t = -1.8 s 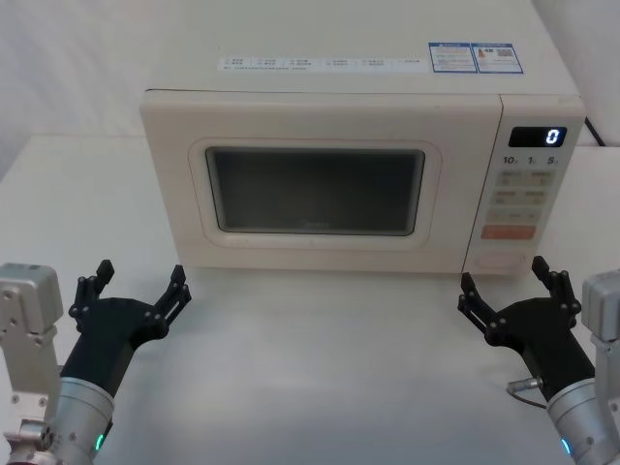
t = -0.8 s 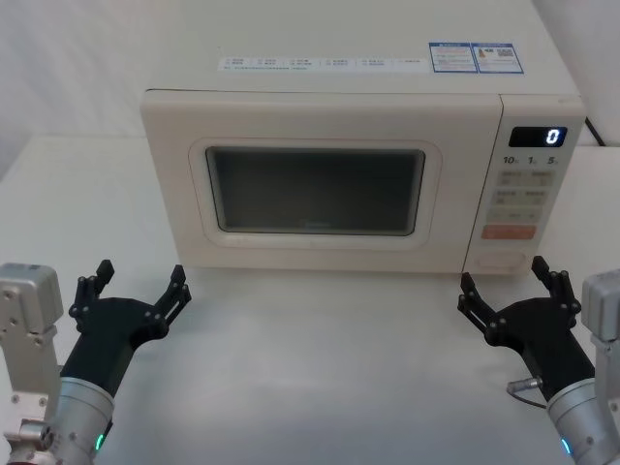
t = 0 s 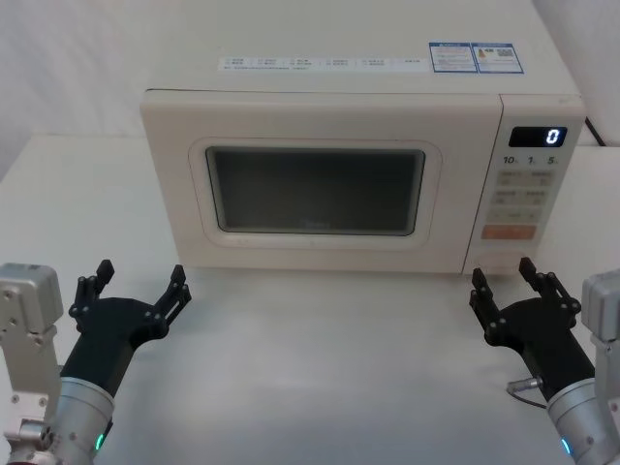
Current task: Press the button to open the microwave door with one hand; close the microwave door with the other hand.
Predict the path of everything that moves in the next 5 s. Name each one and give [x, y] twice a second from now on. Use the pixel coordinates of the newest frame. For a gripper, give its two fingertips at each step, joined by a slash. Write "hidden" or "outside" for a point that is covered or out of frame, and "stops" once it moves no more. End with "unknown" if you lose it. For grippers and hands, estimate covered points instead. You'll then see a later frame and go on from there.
cream microwave door with window: [321, 182] [321, 182] [321, 182] [321, 182] [321, 182] [321, 182] [321, 182] [321, 182] [321, 182] [321, 182] [303, 213]
robot's right gripper: [481, 264]/[525, 256] [498, 264]/[510, 261] [505, 265]/[507, 264] [506, 269]/[508, 269] [503, 277]/[505, 277] [489, 268]/[491, 268] [493, 261]/[495, 261] [503, 259]/[505, 259] [503, 253]/[505, 253] [504, 249]/[506, 249] [503, 245]/[504, 245]

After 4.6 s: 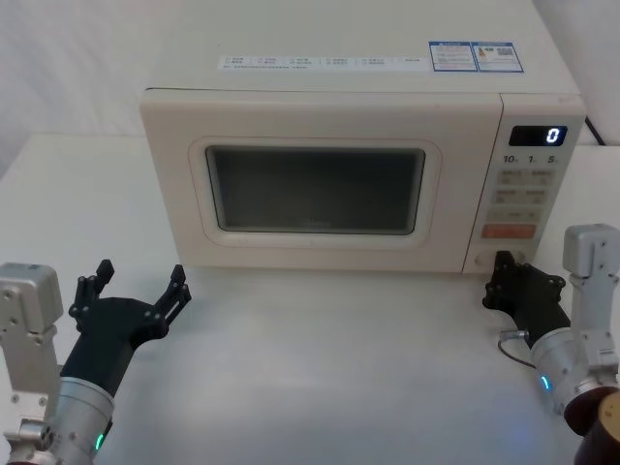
cream microwave door with window: [321, 182] [298, 221] [276, 259] [237, 276] [199, 281] stops
robot's right gripper: [504, 248]/[506, 248] [501, 244]/[503, 244] [499, 243]/[500, 242] [502, 249]/[504, 249] [515, 265]/[517, 264] [517, 262]/[520, 261] [533, 265]/[564, 258] [520, 273]/[581, 260] stops

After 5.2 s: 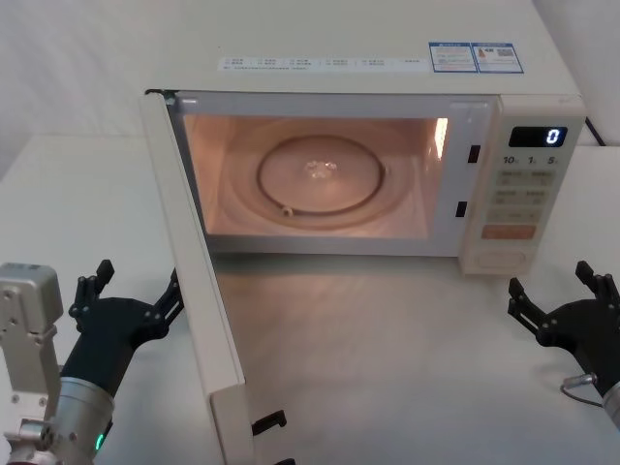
robot's left gripper: [109, 264]/[176, 267] [109, 264]/[176, 267] [109, 264]/[176, 267] [109, 264]/[176, 267] [109, 264]/[176, 267] [115, 263]/[171, 266] [131, 265]/[153, 266] [140, 269]/[142, 269] [141, 262]/[143, 262] [136, 251]/[138, 251] [133, 237]/[135, 238]

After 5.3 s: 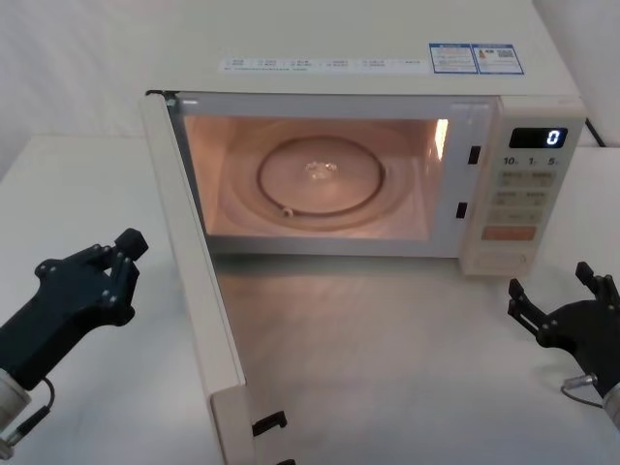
cream microwave door with window: [199, 281] [233, 278] [282, 252] [314, 228] [319, 211] [321, 199] [322, 191] [322, 185] stops
robot's left gripper: [140, 232]/[142, 233] [191, 213]/[193, 213] [265, 201]/[267, 202] [310, 172]/[311, 173] [316, 155]/[318, 156] [323, 144]/[325, 144] [319, 137]/[321, 138] [320, 132]/[322, 133] [319, 131]/[320, 131] [315, 138]/[317, 139] [289, 154]/[292, 156]

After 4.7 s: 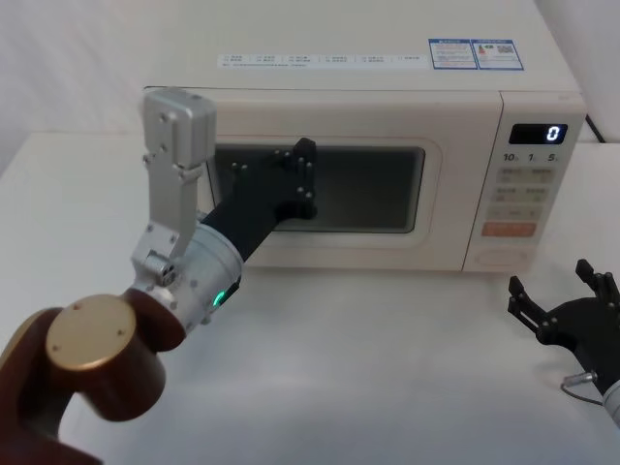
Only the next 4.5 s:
robot's left gripper: [308, 145]/[310, 146] [266, 162]/[278, 166] [203, 188]/[244, 200] [163, 223]/[225, 235] [157, 251]/[217, 260] stops

